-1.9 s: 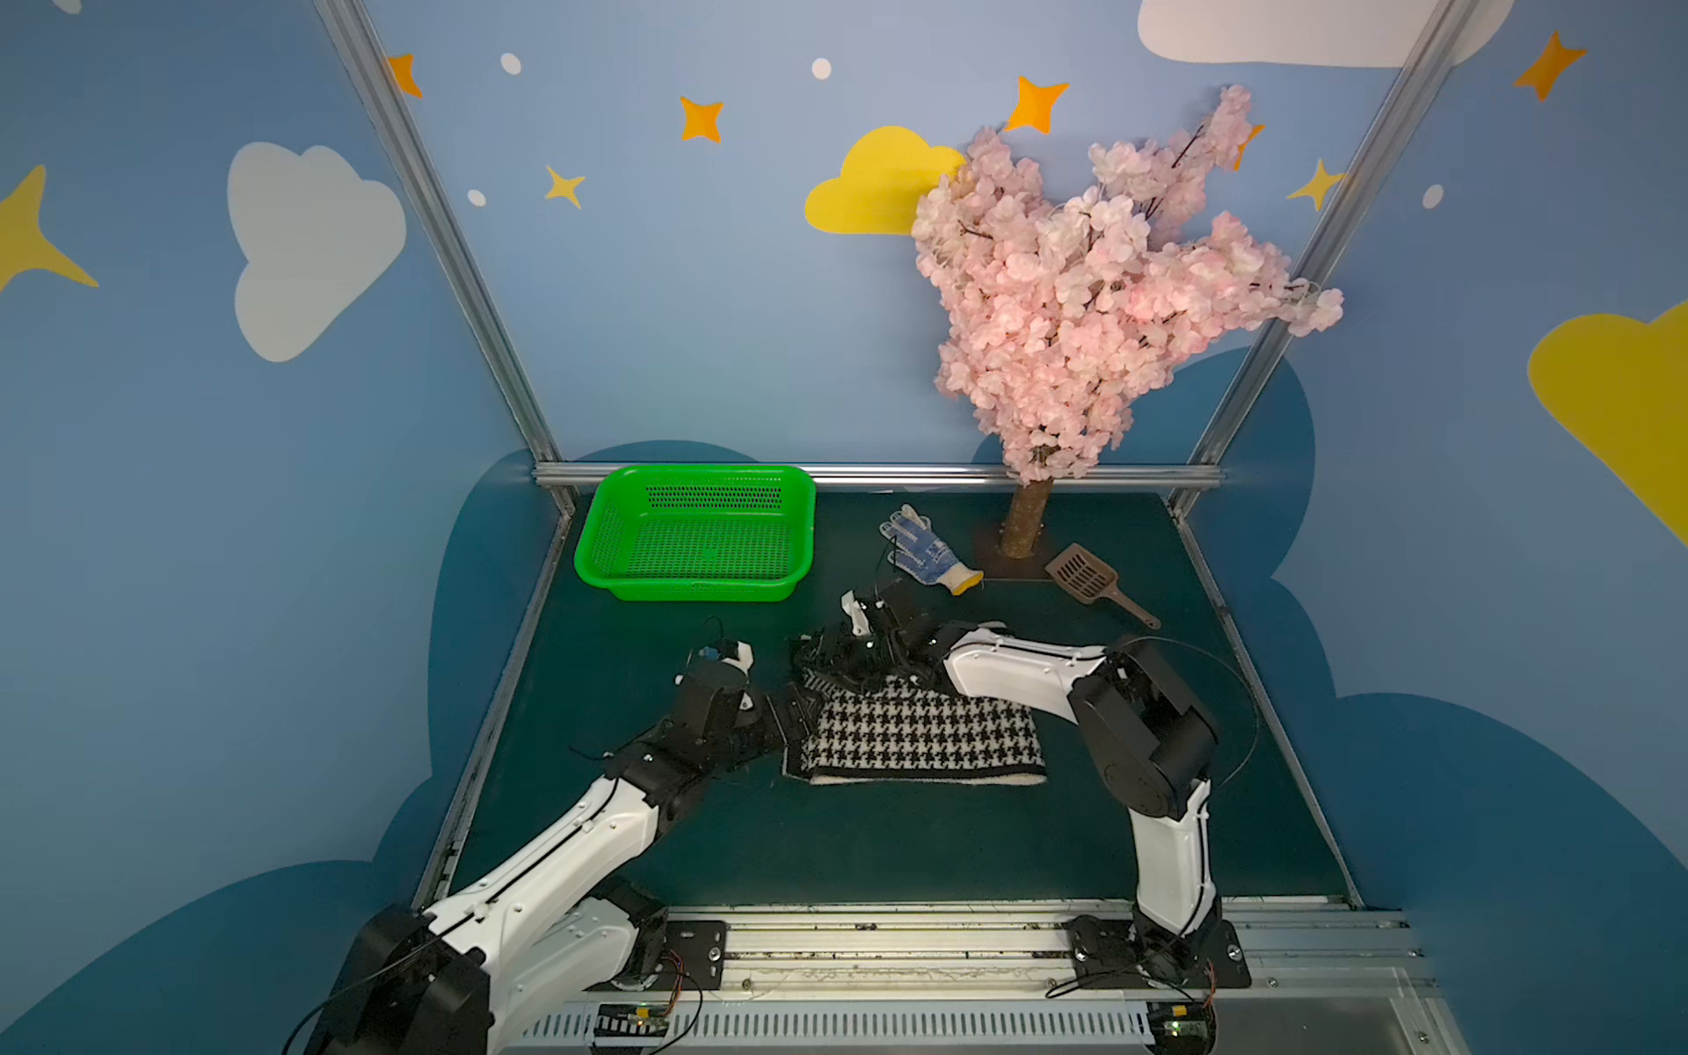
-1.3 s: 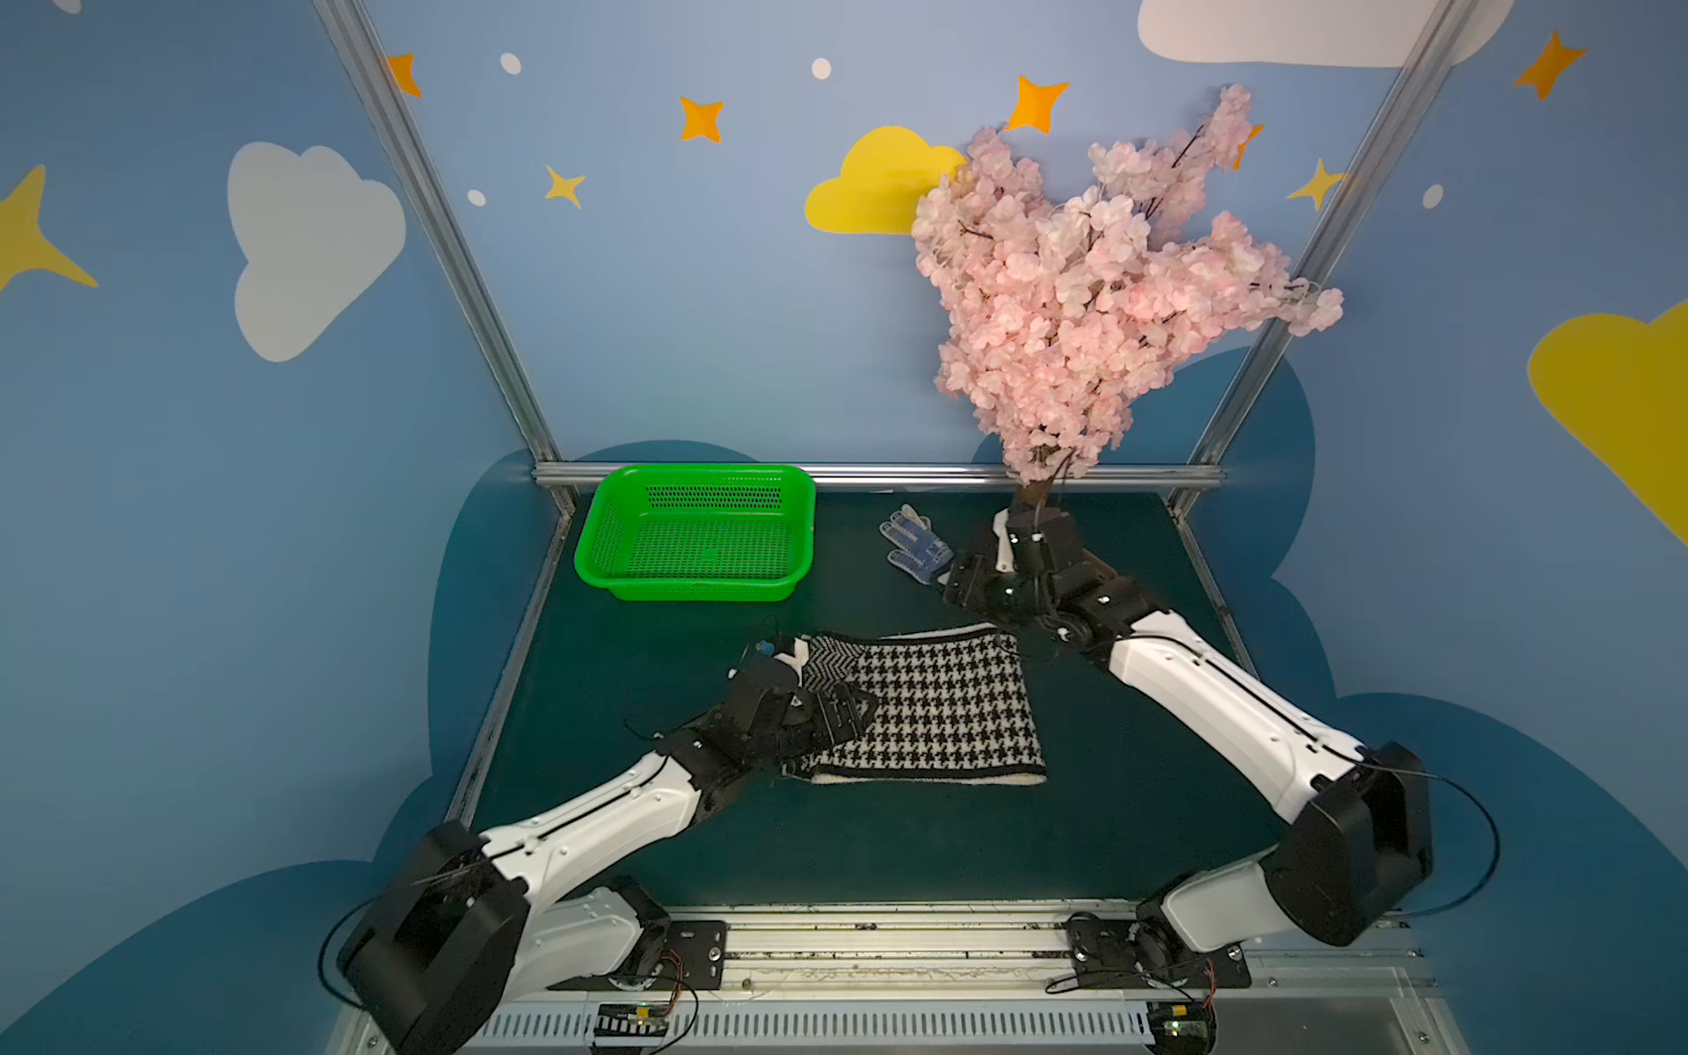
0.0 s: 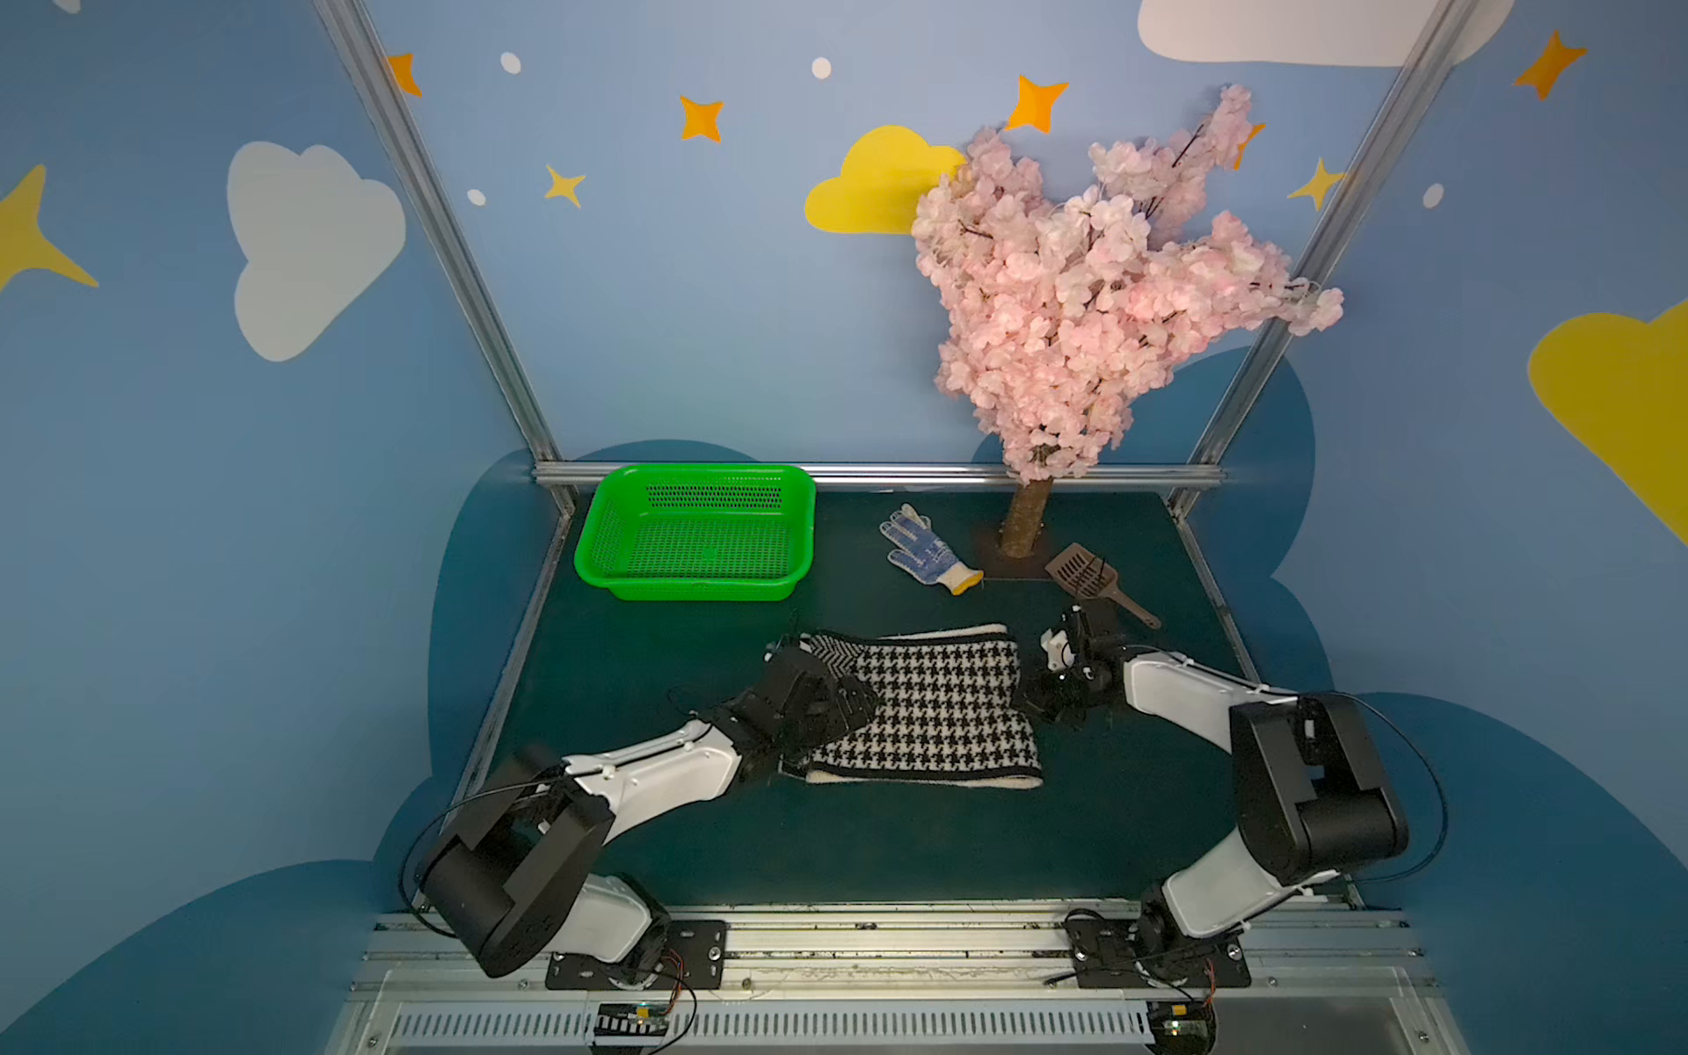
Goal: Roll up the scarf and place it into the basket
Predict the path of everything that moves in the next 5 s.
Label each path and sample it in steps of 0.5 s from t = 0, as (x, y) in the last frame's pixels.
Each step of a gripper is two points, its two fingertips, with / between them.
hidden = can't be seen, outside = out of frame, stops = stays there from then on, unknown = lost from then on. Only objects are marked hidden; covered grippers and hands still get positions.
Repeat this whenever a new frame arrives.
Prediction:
black and white houndstooth scarf: (910, 707) (902, 717) (889, 723) (872, 707) (868, 704) (868, 704) (868, 704) (867, 702) (865, 700) stops
left gripper: (876, 694)/(870, 715) (852, 662)/(847, 678) (873, 617)/(868, 633) (895, 594)/(890, 612) (898, 650)/(886, 689) (856, 694)/(845, 749) (787, 699)/(786, 759) (760, 702)/(763, 761) (760, 704)/(765, 760) (779, 704)/(780, 745) (787, 706)/(791, 744)
right gripper: (1018, 688)/(1023, 704) (1000, 725)/(1005, 741) (952, 783)/(957, 802) (888, 769)/(898, 796) (933, 743)/(943, 788) (946, 756)/(966, 802) (905, 798)/(941, 832) (885, 804)/(928, 830) (877, 785)/(922, 806) (865, 751)/(895, 770) (871, 705)/(895, 726)

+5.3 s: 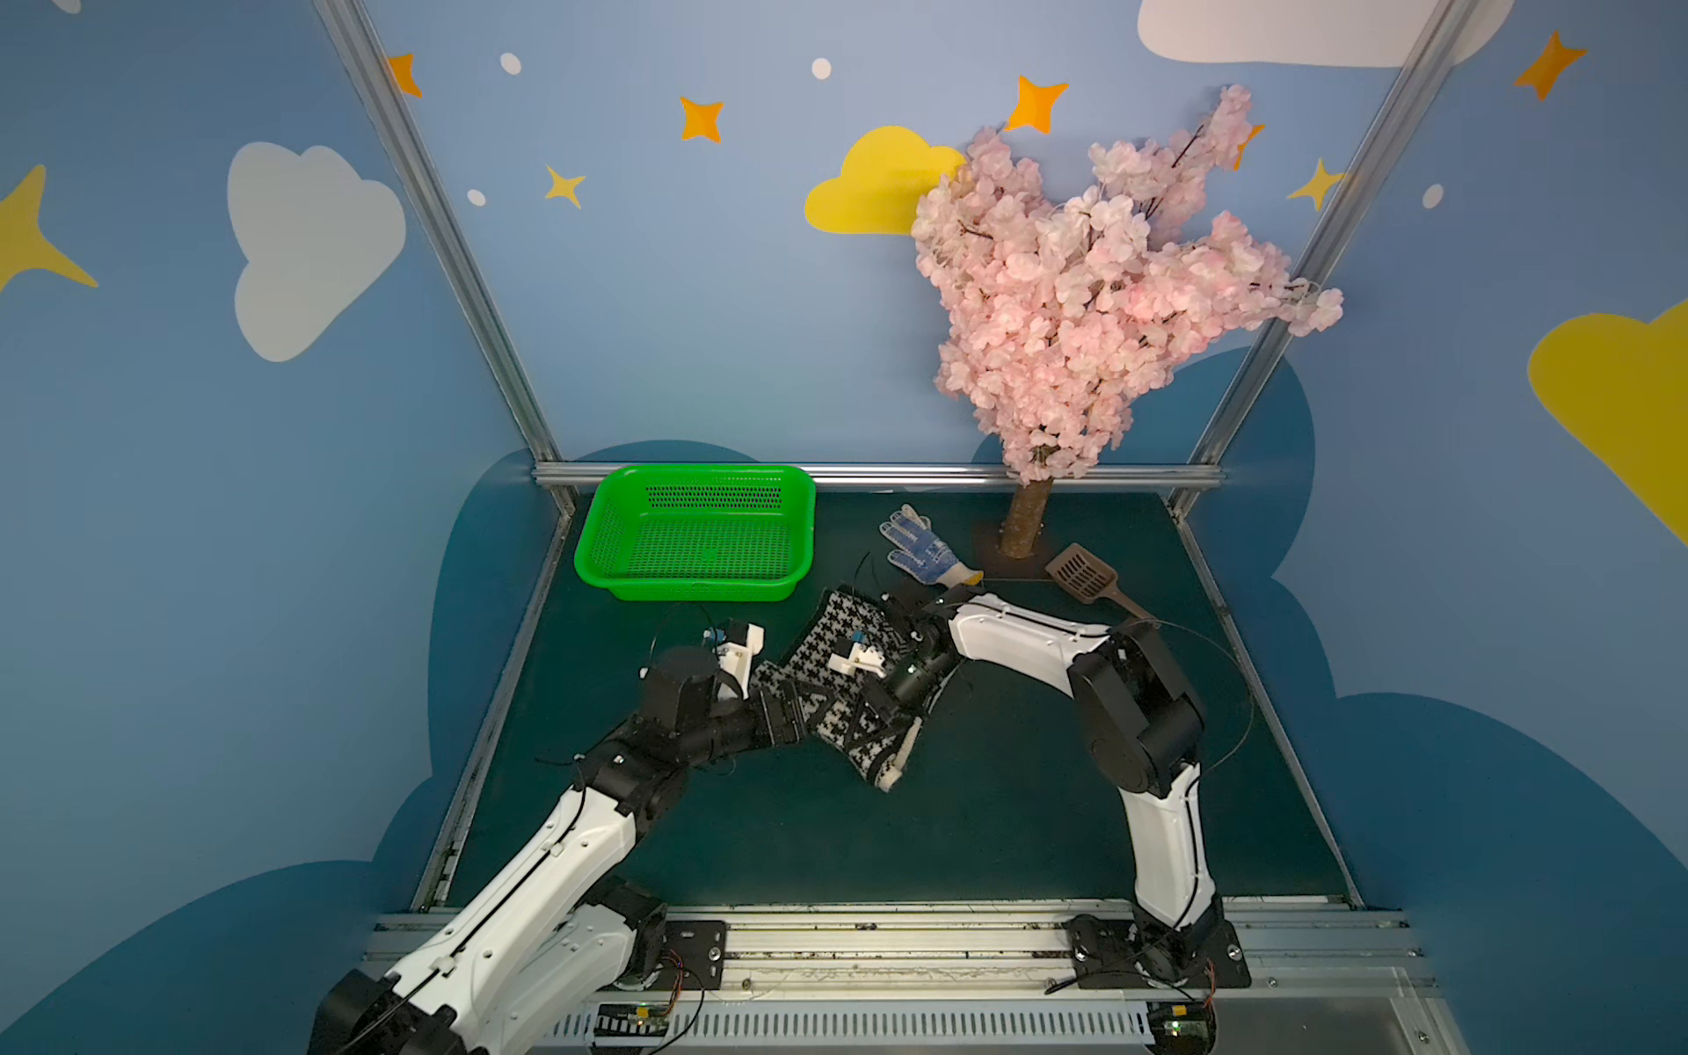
left gripper: (805, 696)/(807, 733) (823, 686)/(823, 717) (823, 686)/(821, 716) (820, 686)/(817, 713) (818, 686)/(815, 712) (810, 685)/(808, 713) (782, 686)/(783, 716) (762, 699)/(770, 725) (768, 688)/(779, 710) (789, 676)/(797, 697) (797, 670)/(803, 691)
right gripper: (868, 699)/(891, 720) (865, 699)/(889, 720) (859, 712)/(883, 733) (852, 728)/(882, 753) (840, 763)/(875, 790) (827, 796)/(864, 822) (827, 784)/(864, 810) (845, 737)/(874, 761) (854, 723)/(878, 747) (854, 732)/(878, 754) (848, 736)/(873, 758)

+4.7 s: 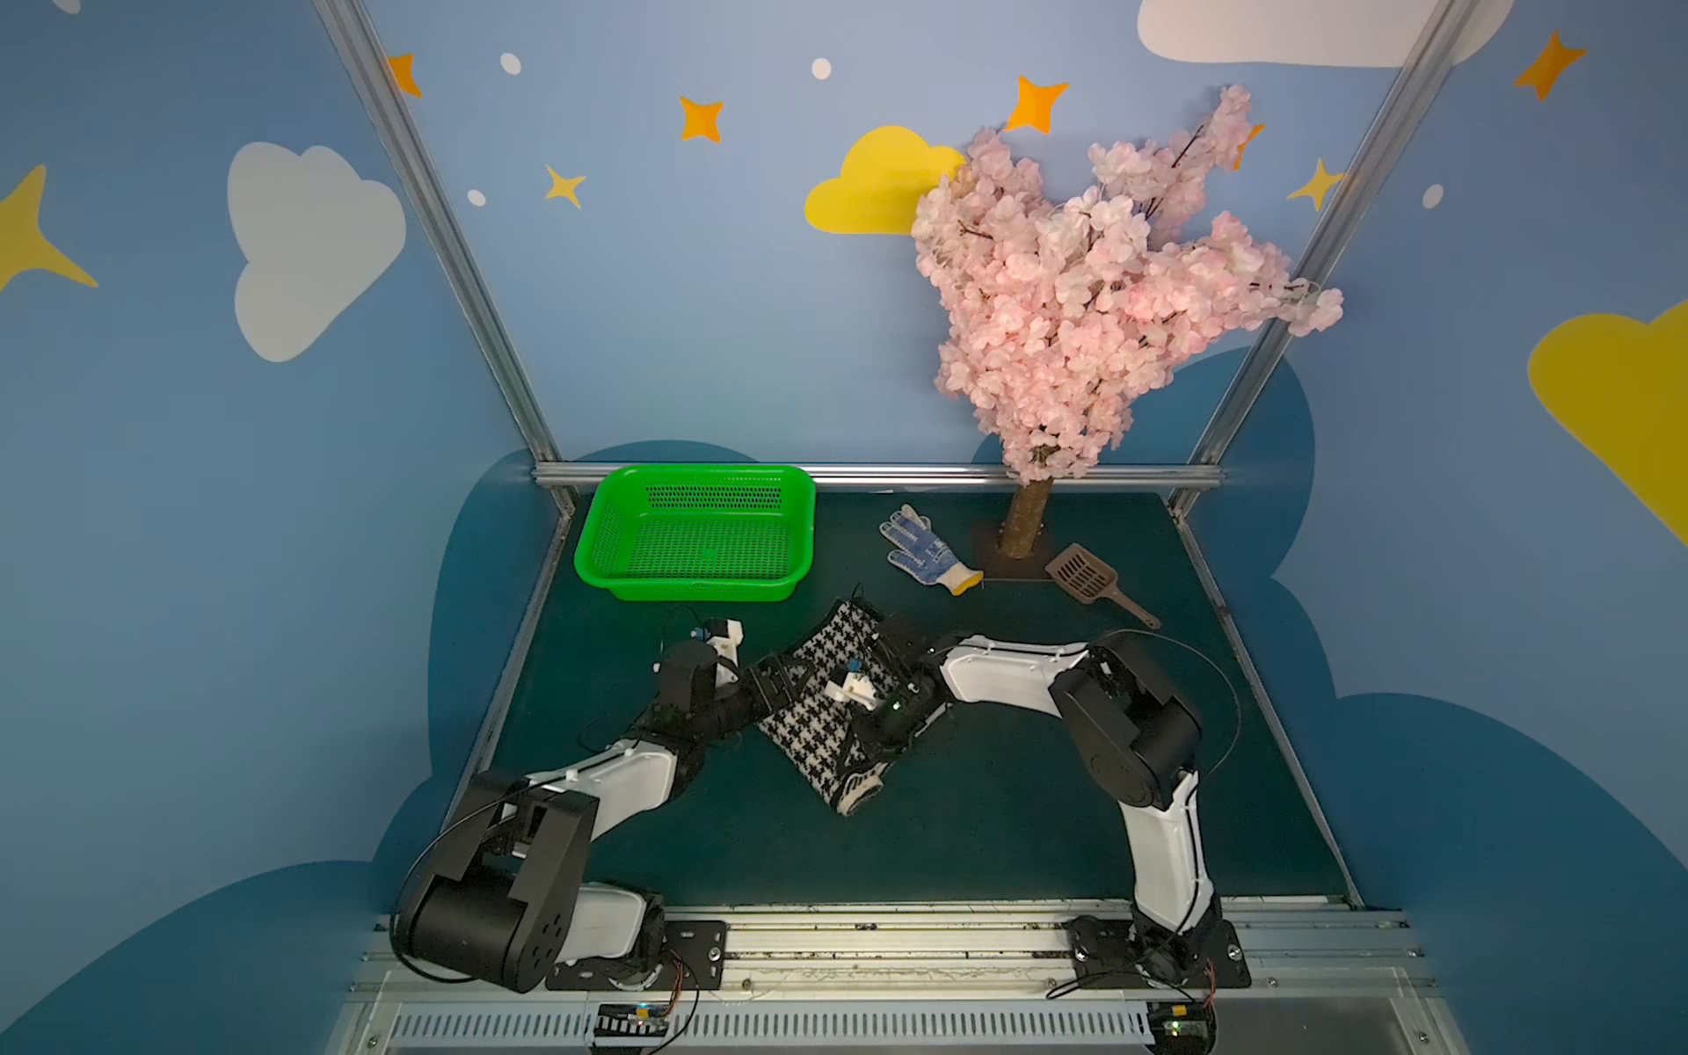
left gripper: (797, 673)/(805, 694) (797, 668)/(802, 689) (800, 660)/(806, 681) (803, 657)/(808, 678) (800, 657)/(806, 679) (789, 659)/(797, 683) (766, 670)/(776, 696) (767, 670)/(779, 695) (795, 660)/(806, 684) (820, 646)/(830, 670) (826, 643)/(837, 666)
right gripper: (854, 736)/(878, 757) (843, 736)/(870, 759) (800, 763)/(833, 789) (762, 782)/(797, 809) (789, 777)/(826, 804) (831, 768)/(868, 797) (864, 739)/(893, 762) (878, 716)/(898, 737) (886, 717)/(903, 737) stops

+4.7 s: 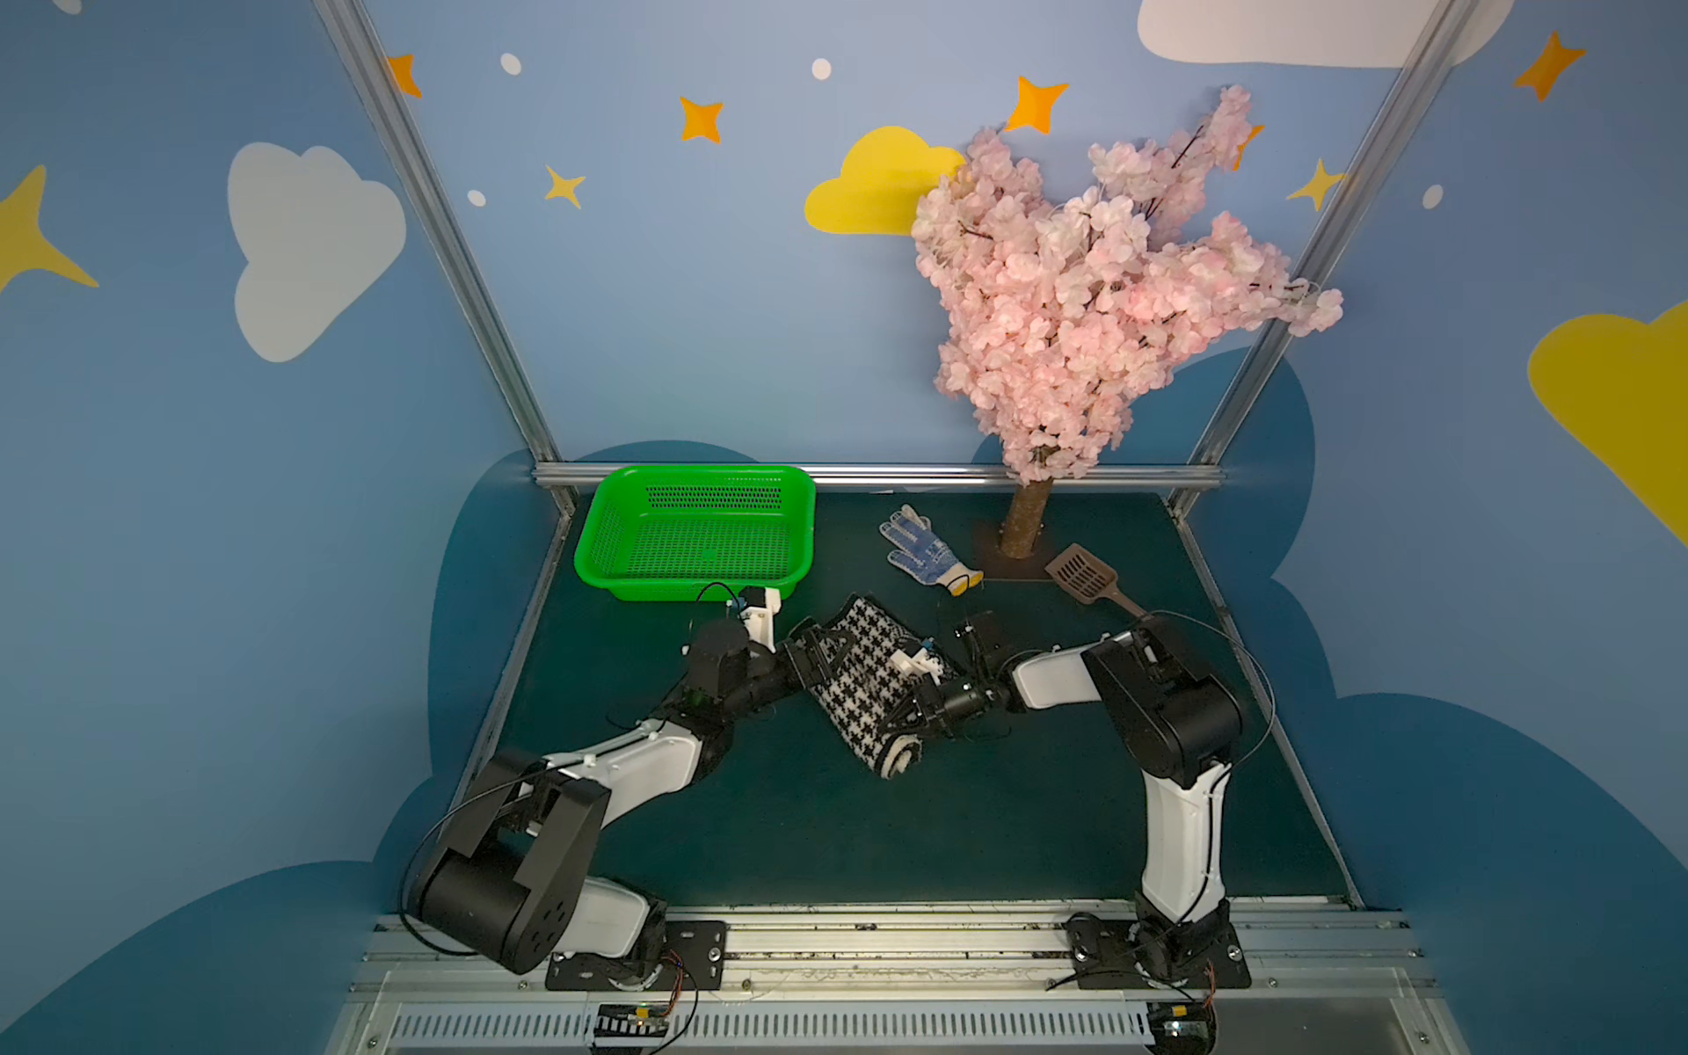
left gripper: (826, 644)/(836, 667) (827, 642)/(838, 664) (828, 641)/(839, 662) (828, 641)/(837, 662) (828, 641)/(836, 662) (814, 652)/(822, 674) (791, 670)/(799, 694) (786, 663)/(799, 692) (793, 656)/(808, 686) (819, 644)/(831, 668) (837, 636)/(847, 657)
right gripper: (891, 720)/(907, 738) (897, 708)/(913, 728) (899, 700)/(917, 721) (869, 730)/(899, 756) (822, 747)/(859, 776) (829, 743)/(865, 770) (876, 739)/(910, 762) (884, 730)/(910, 752) (893, 726)/(912, 746) stops

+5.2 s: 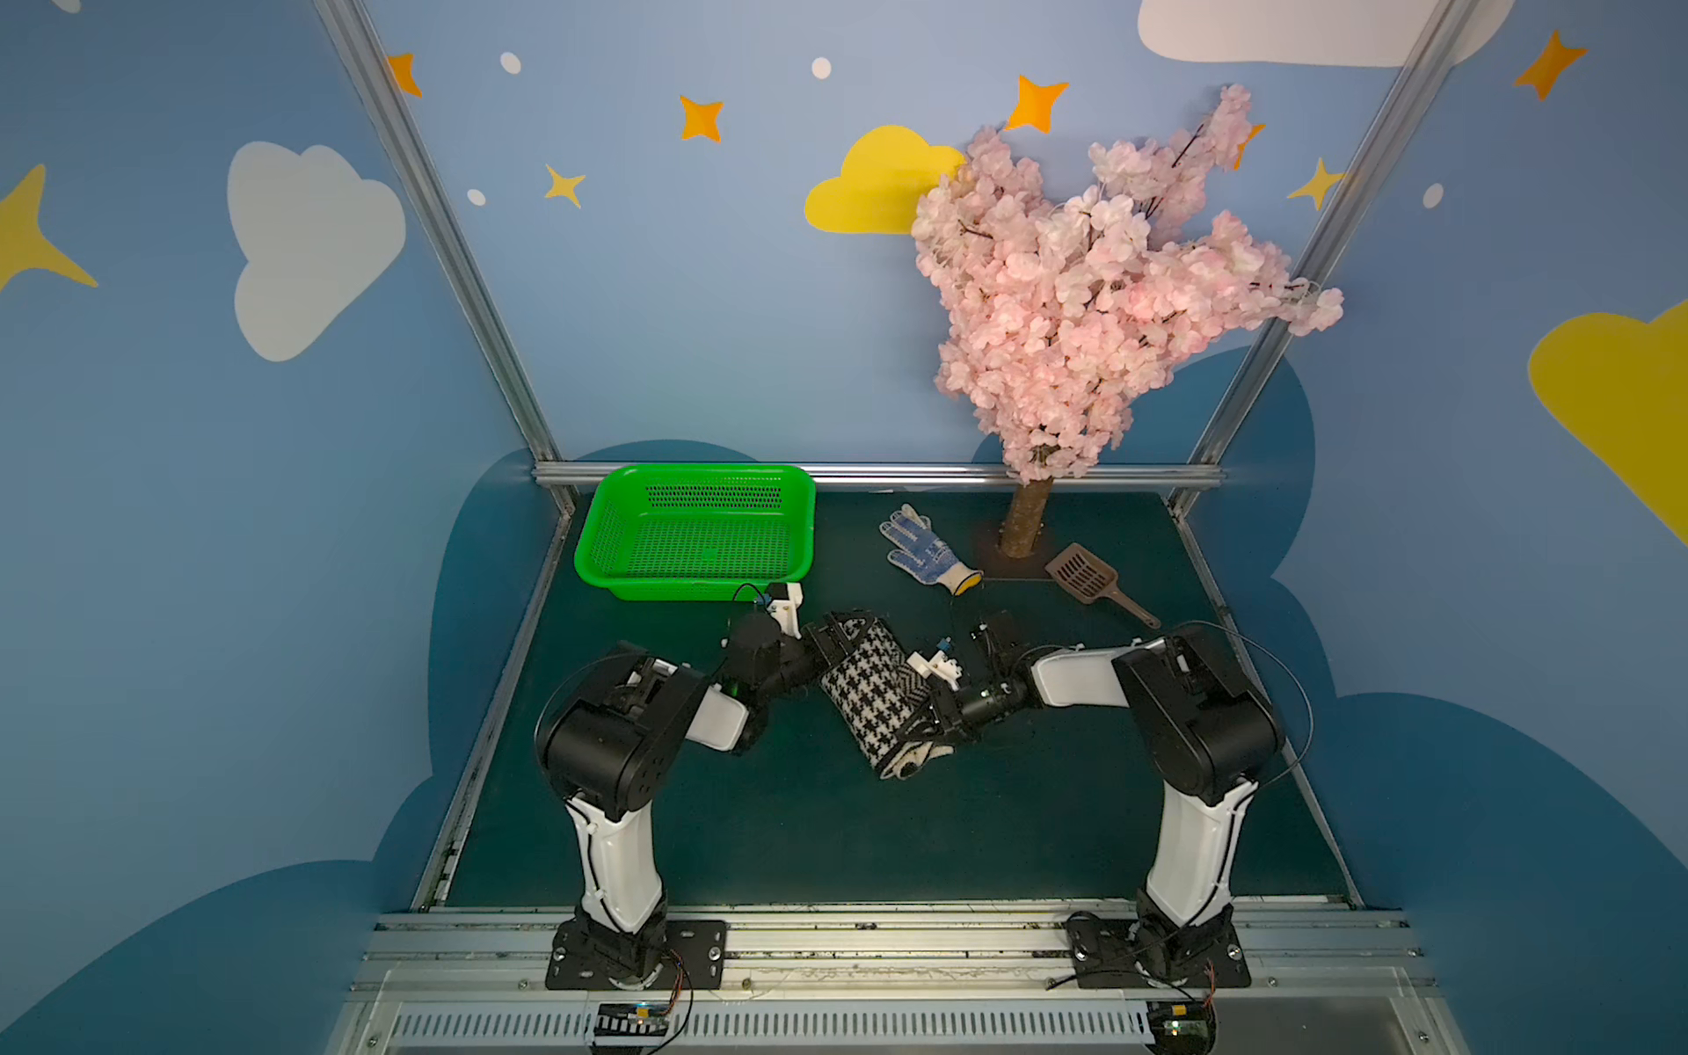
left gripper: (839, 638)/(847, 659) (834, 641)/(841, 662) (834, 641)/(841, 662) (833, 641)/(841, 662) (826, 641)/(834, 663) (801, 641)/(811, 666) (789, 641)/(805, 673) (818, 655)/(833, 693) (835, 658)/(846, 698) (841, 654)/(848, 694) (850, 641)/(845, 683)
right gripper: (902, 728)/(918, 746) (913, 707)/(931, 731) (876, 757)/(910, 789) (795, 749)/(832, 777) (820, 735)/(856, 761) (871, 732)/(900, 756) (888, 729)/(912, 752) stops

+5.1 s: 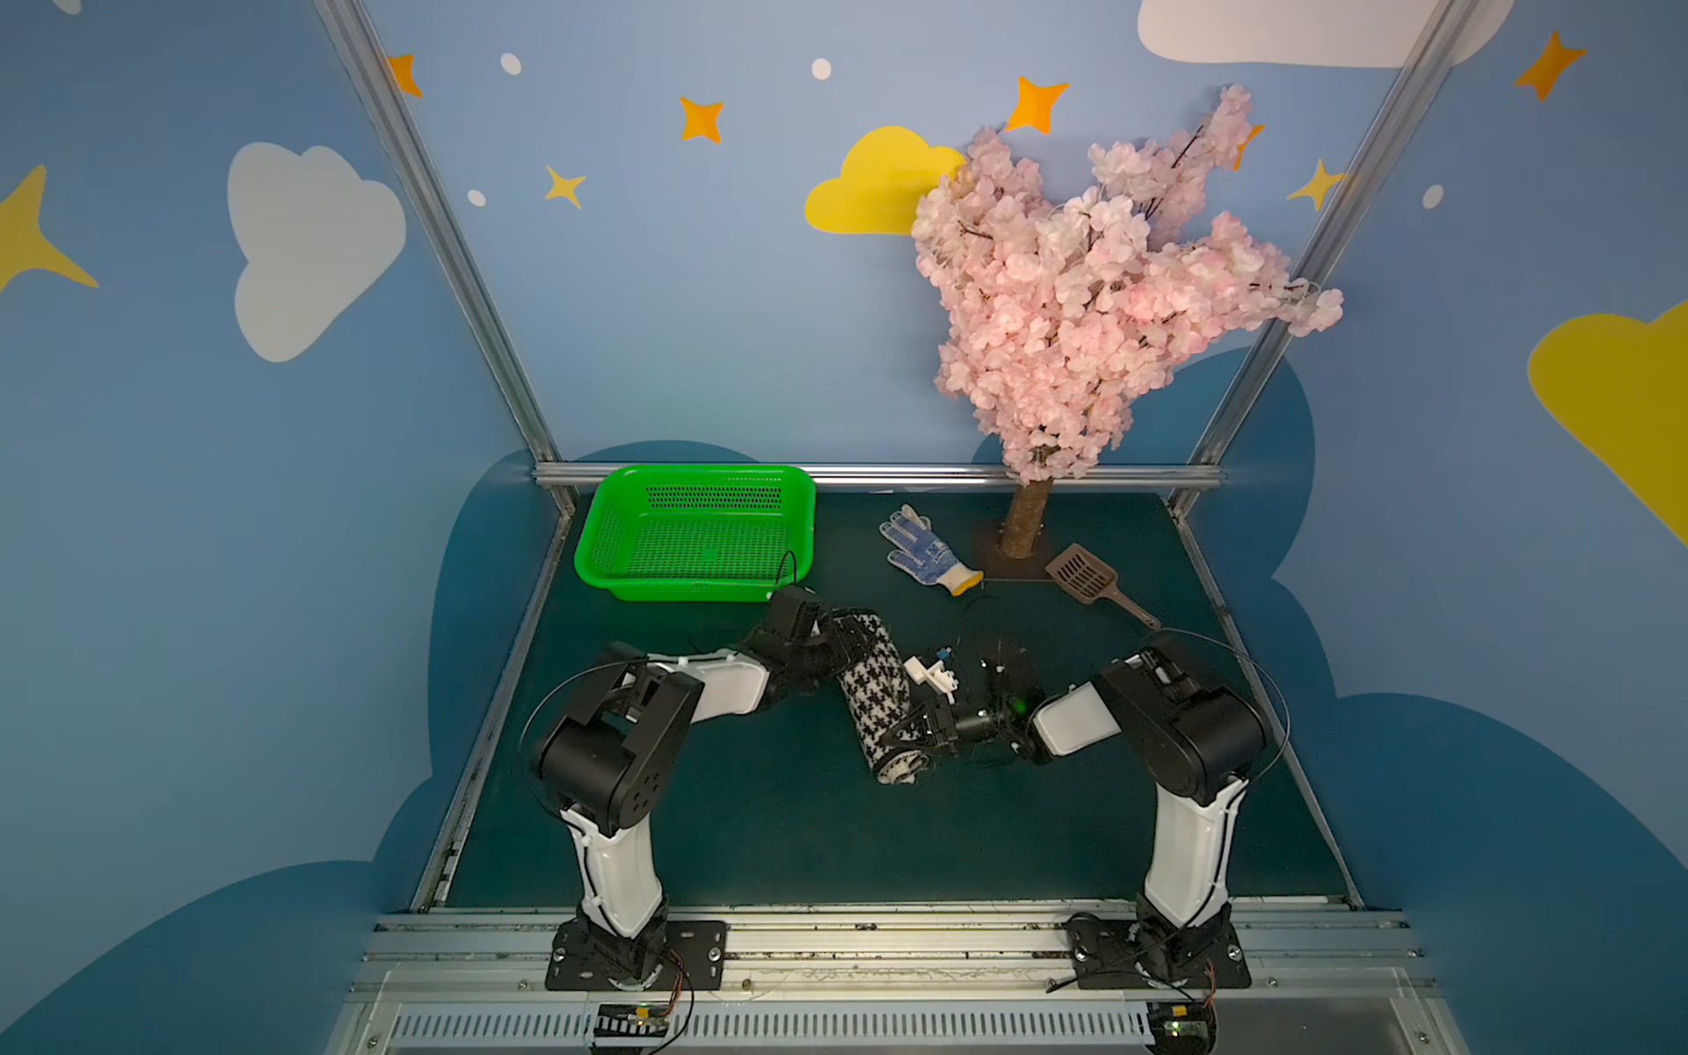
left gripper: (852, 638)/(844, 680) (862, 628)/(849, 662) (868, 649)/(868, 686) (855, 641)/(863, 681) (877, 633)/(885, 667) (881, 636)/(889, 667) (881, 638)/(889, 665) (881, 638)/(889, 665) (878, 638)/(886, 665) (871, 642)/(881, 668) (837, 618)/(851, 650)
right gripper: (886, 733)/(899, 752) (886, 733)/(899, 752) (883, 733)/(897, 752) (883, 733)/(897, 752) (885, 733)/(898, 752) (888, 727)/(902, 748) (891, 712)/(907, 738) (899, 670)/(913, 699) (891, 673)/(905, 702) (895, 680)/(908, 711) (890, 689)/(904, 716)

